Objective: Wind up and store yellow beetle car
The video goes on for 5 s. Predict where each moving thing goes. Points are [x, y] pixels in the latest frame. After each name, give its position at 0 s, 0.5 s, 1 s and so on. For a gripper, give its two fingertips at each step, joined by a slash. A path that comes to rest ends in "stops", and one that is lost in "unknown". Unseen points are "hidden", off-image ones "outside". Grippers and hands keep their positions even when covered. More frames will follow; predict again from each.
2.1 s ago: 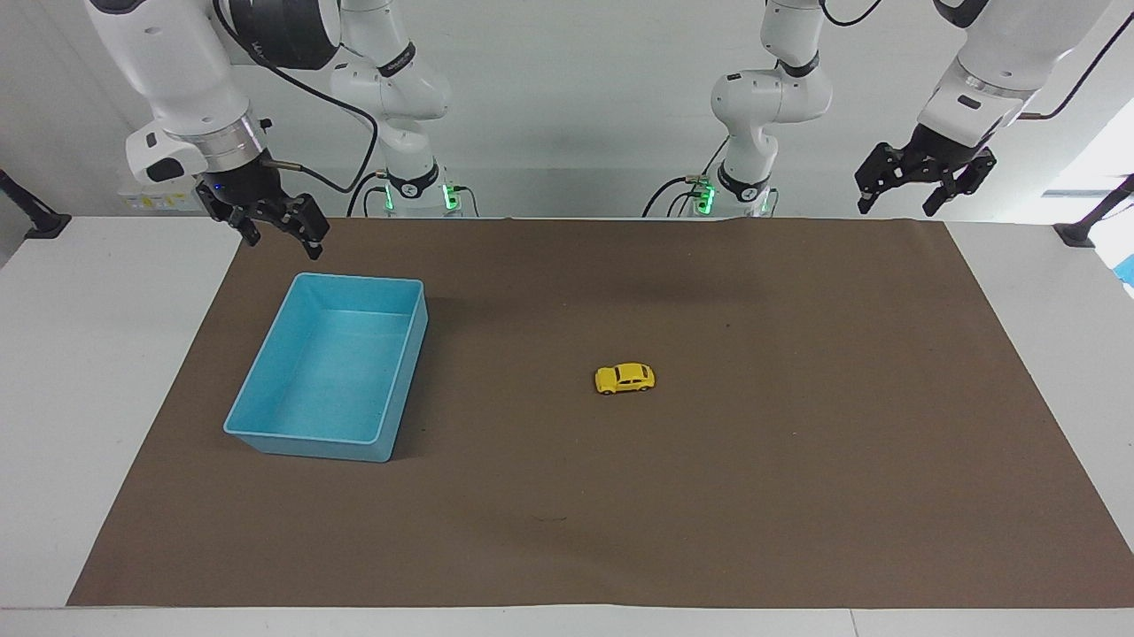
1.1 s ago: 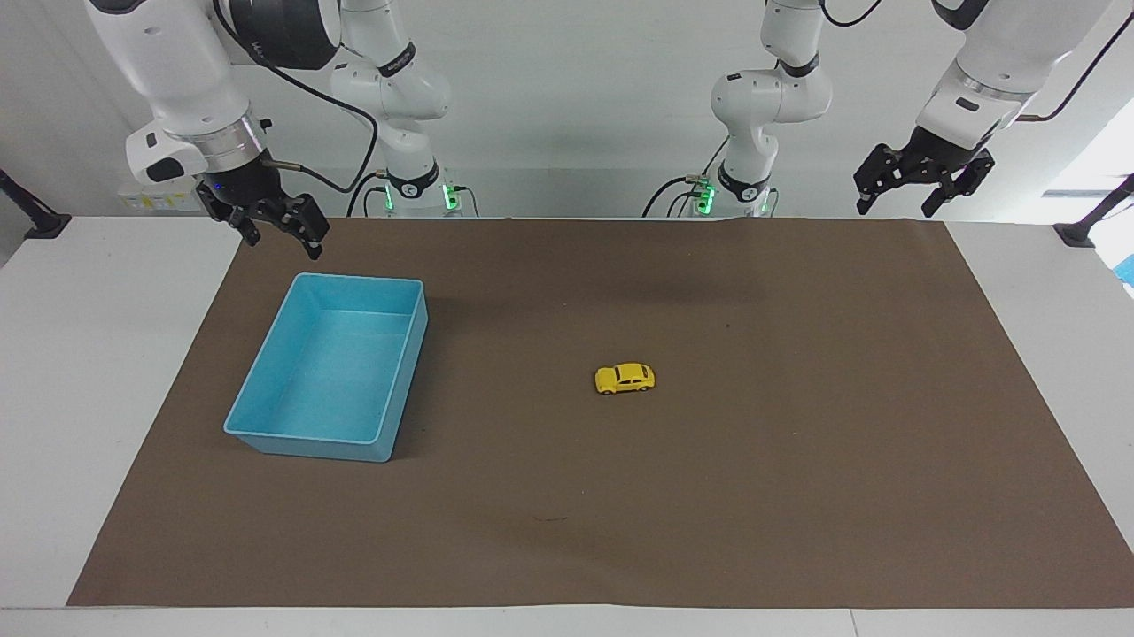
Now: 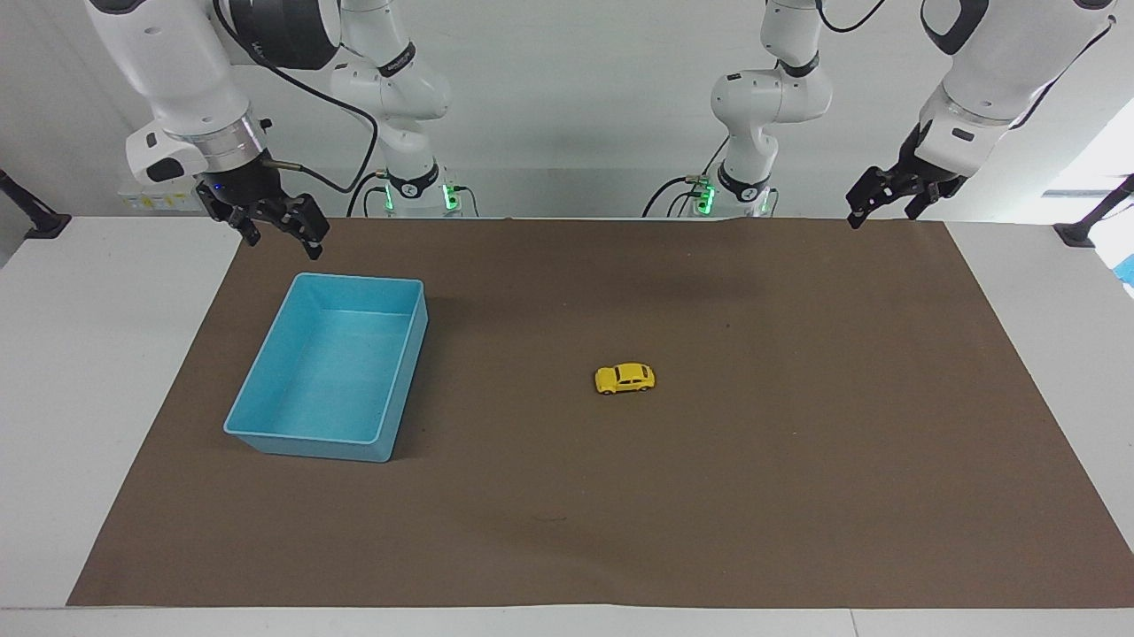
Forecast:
yellow beetle toy car: [624, 377] [624, 377] [624, 377] [624, 377] [624, 377] [624, 377] [624, 377] [624, 379] [624, 383] [627, 384] [649, 383]
robot's left gripper: [858, 222]/[911, 214] [835, 244]/[871, 216] [825, 268]/[831, 227] [801, 298]/[783, 255] [745, 332]/[721, 290] [678, 370]/[653, 330] [652, 384]/[627, 346] [643, 398]/[619, 360] [630, 393]/[618, 373] [627, 391]/[619, 374] [650, 389]/[642, 372]

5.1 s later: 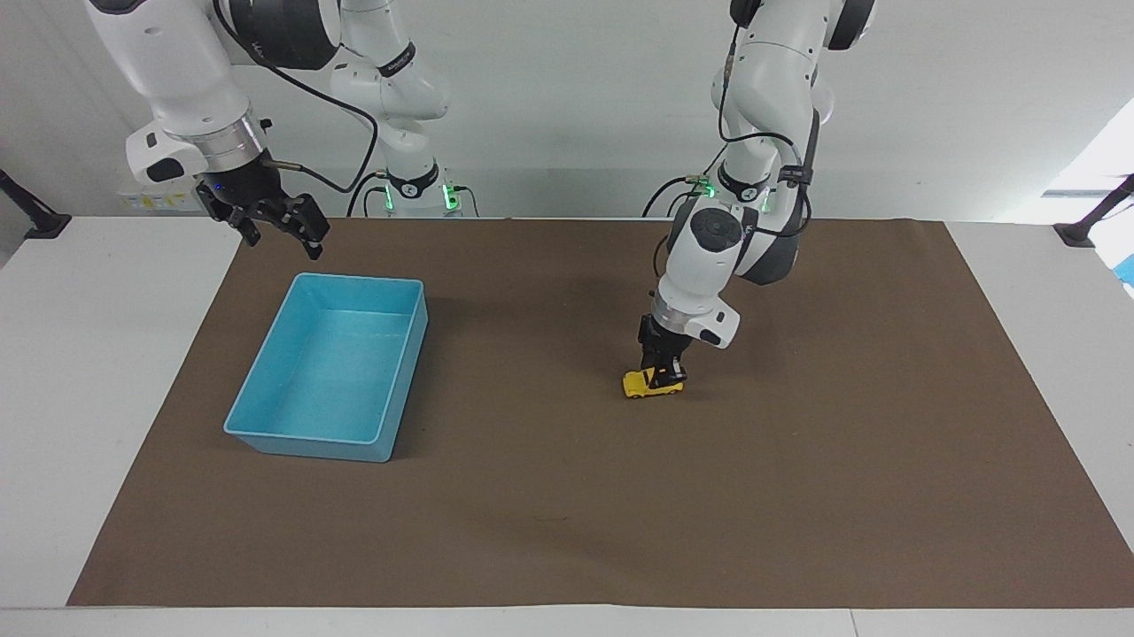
yellow beetle toy car: [654, 382] [679, 381] [672, 381] [620, 386] [506, 401] [439, 410] stops
robot's left gripper: [656, 389]/[649, 372] [685, 387]/[677, 370] [690, 389]/[681, 370] [699, 399]/[680, 357] [700, 399]/[681, 356] [705, 402]/[686, 359] [716, 395]/[706, 352] [749, 373]/[756, 332] [769, 360]/[794, 327] [801, 337]/[844, 321] [831, 311]/[885, 309]
robot's right gripper: [256, 241]/[314, 254] [256, 241]/[315, 254] [257, 241]/[315, 254] [259, 241]/[317, 254] [259, 241]/[317, 254] [279, 240]/[328, 263] [329, 256]/[357, 292] [387, 283]/[400, 324] [427, 327]/[430, 370] [431, 364]/[428, 406] [435, 387]/[433, 429]

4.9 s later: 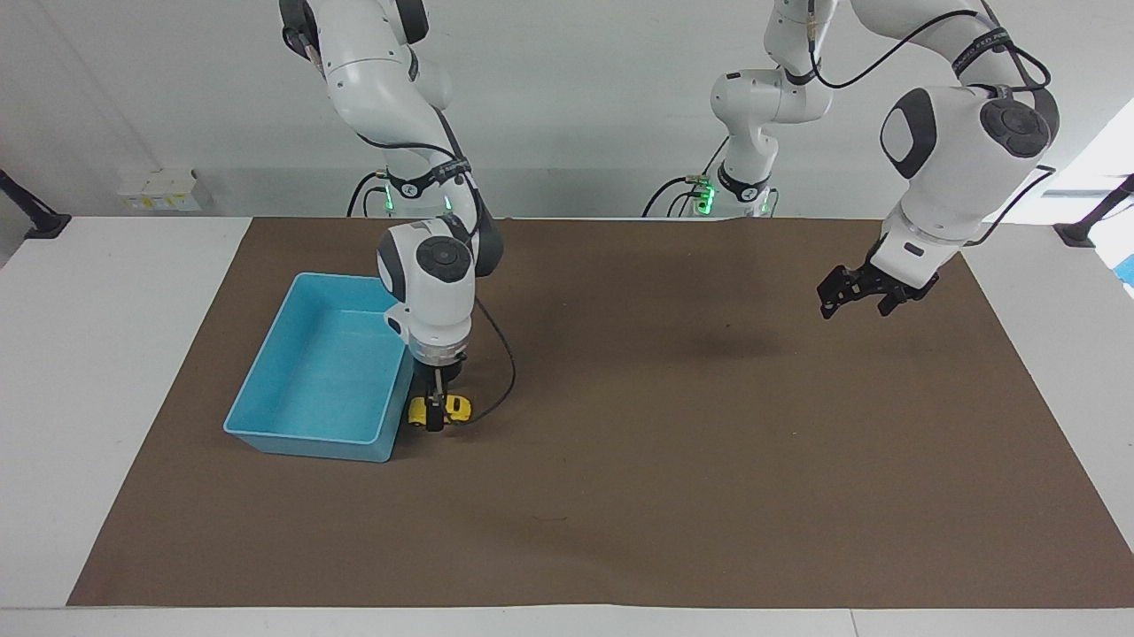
yellow beetle toy car: [439, 410] [441, 410] [461, 407] [465, 389] [452, 360] [428, 330] [361, 323] [317, 327] [304, 328] [318, 340] [333, 353]
robot's left gripper: [830, 314]/[883, 311] [838, 270]/[897, 270] [846, 228]/[907, 228] [851, 212]/[913, 213] [858, 208]/[920, 209] [849, 204]/[909, 206] stops
robot's right gripper: [435, 386]/[433, 428] [434, 403]/[435, 426] [453, 398]/[456, 420] [460, 385]/[465, 407] [442, 343]/[454, 365] [414, 322]/[432, 340] [344, 318]/[367, 332] [304, 322]/[330, 334] [293, 320]/[320, 328] [310, 337]/[337, 343] [322, 352]/[348, 355]

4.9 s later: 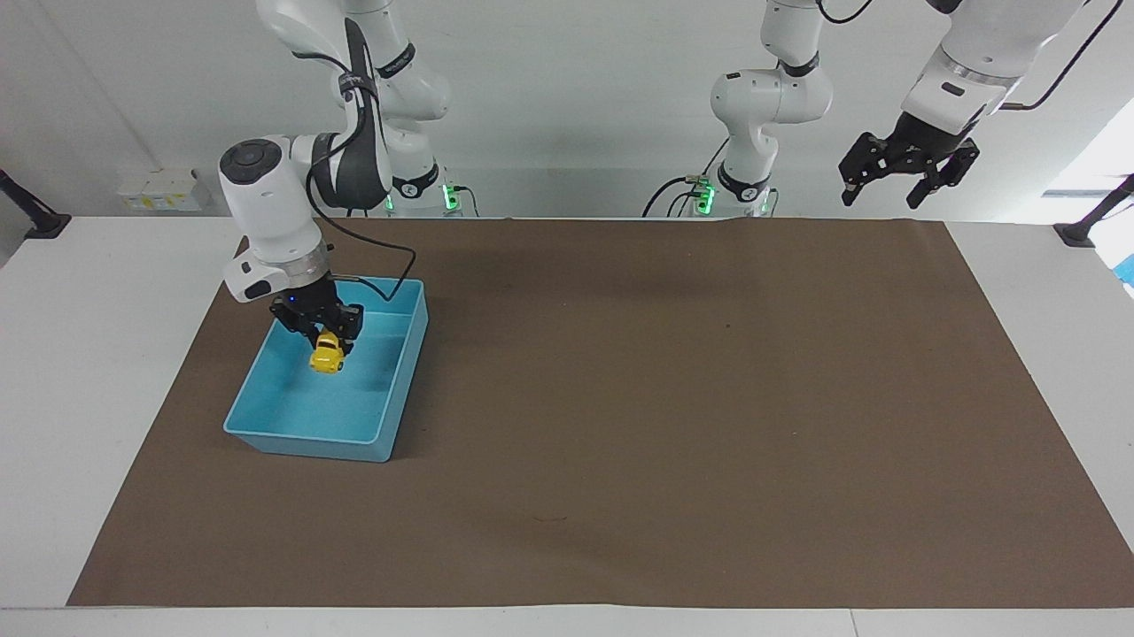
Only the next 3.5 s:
yellow beetle toy car: [330, 349] [343, 364] stops
robot's right gripper: [319, 346]/[346, 349] [332, 364]/[359, 364] [336, 373]/[364, 372] [306, 366]/[357, 364] [277, 339]/[332, 343] [256, 276]/[315, 284] [252, 253]/[310, 263] [242, 237]/[301, 247]

